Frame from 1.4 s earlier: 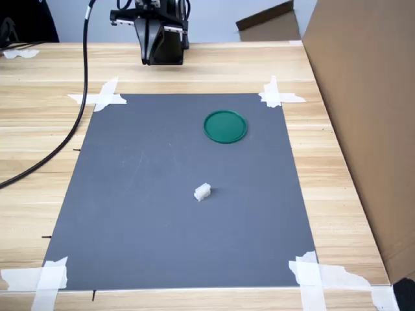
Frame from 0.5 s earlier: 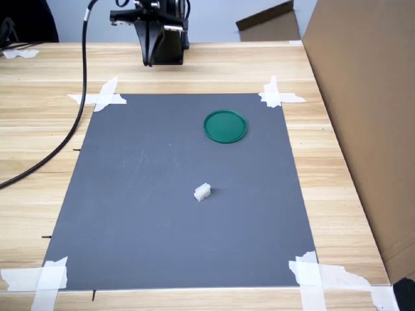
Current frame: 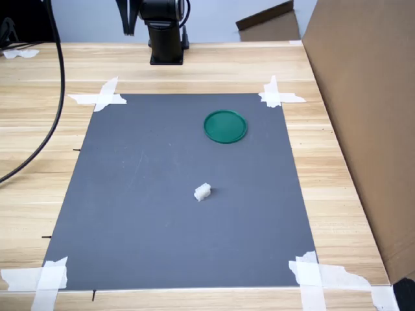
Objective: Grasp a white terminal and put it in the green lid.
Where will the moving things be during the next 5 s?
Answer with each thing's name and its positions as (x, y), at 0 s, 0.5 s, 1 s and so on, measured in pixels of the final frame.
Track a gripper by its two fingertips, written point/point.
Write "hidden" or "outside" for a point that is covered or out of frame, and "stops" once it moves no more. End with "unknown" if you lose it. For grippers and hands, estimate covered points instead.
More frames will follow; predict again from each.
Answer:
black robot gripper: (126, 34)/(132, 35) outside outside outside outside (193, 141)/(197, 138) (193, 166)/(201, 160) (185, 178)/(205, 164) (193, 186)/(214, 168) (196, 192)/(214, 175) (195, 198)/(211, 182)

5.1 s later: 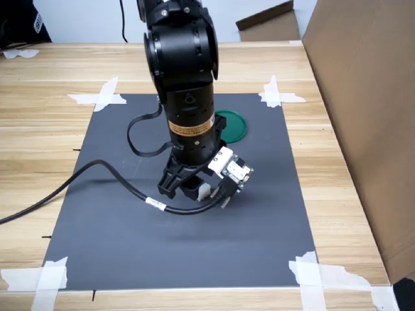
white terminal: (203, 192) hidden hidden hidden hidden hidden hidden hidden (220, 112) (222, 113) (223, 114)
black robot gripper: (195, 199)/(210, 183) (198, 200)/(207, 184) (202, 201)/(204, 184) (204, 202)/(202, 185) (204, 201)/(203, 186) (205, 200)/(204, 187) (207, 185)/(207, 175) (211, 151)/(215, 142) (216, 117)/(223, 109) (218, 118)/(224, 109) (219, 116)/(225, 107)

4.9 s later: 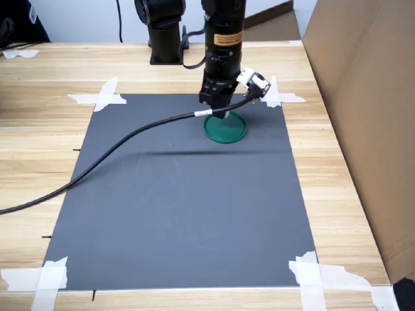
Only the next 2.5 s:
black robot gripper: (220, 118)/(226, 110) (214, 106)/(222, 99) (207, 94)/(219, 88) (181, 63)/(189, 60) outside (130, 36)/(135, 36)

